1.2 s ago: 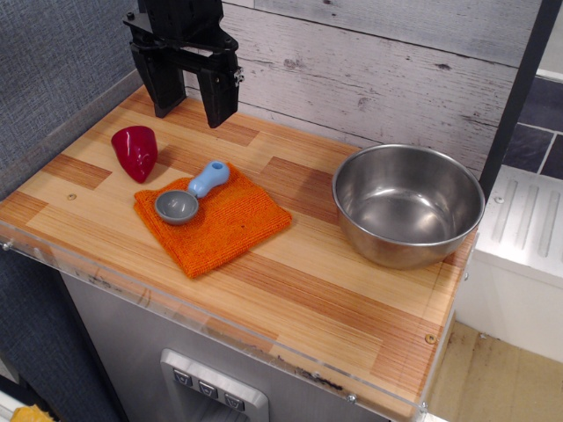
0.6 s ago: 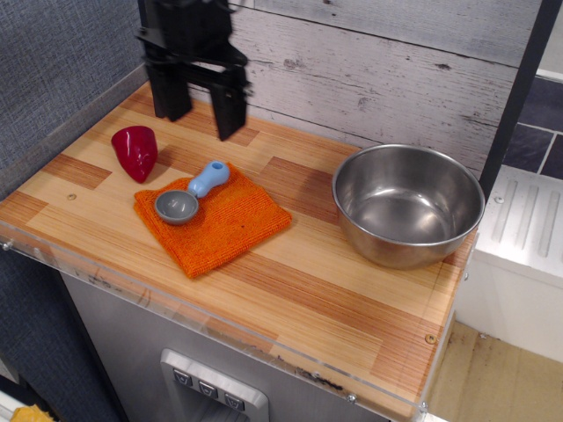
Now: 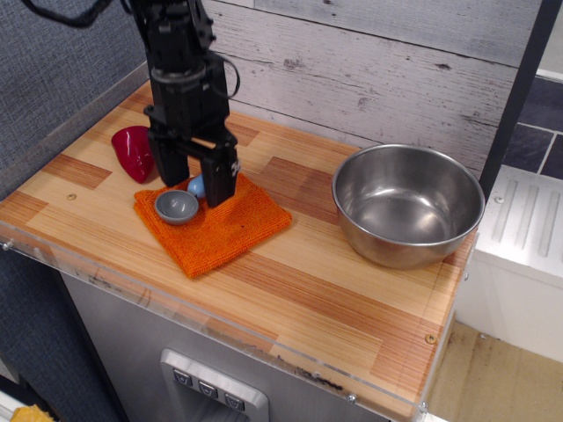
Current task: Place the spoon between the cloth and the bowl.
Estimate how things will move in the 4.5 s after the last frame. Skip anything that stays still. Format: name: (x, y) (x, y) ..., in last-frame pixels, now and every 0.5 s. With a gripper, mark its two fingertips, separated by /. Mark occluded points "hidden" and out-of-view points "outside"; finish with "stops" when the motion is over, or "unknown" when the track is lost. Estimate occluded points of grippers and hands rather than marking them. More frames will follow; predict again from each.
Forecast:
gray spoon with blue handle: (192, 193) (200, 193) (223, 194) (245, 194) (259, 211) (270, 233) (276, 245) stops
black robot gripper: (173, 182)/(217, 203) (189, 191)/(227, 213) (213, 193)/(242, 209) (238, 195)/(257, 205) (251, 203)/(276, 220) (261, 213)/(295, 240) (252, 204)/(294, 237) (212, 168)/(262, 198) (188, 146)/(243, 175) (188, 146)/(243, 175)

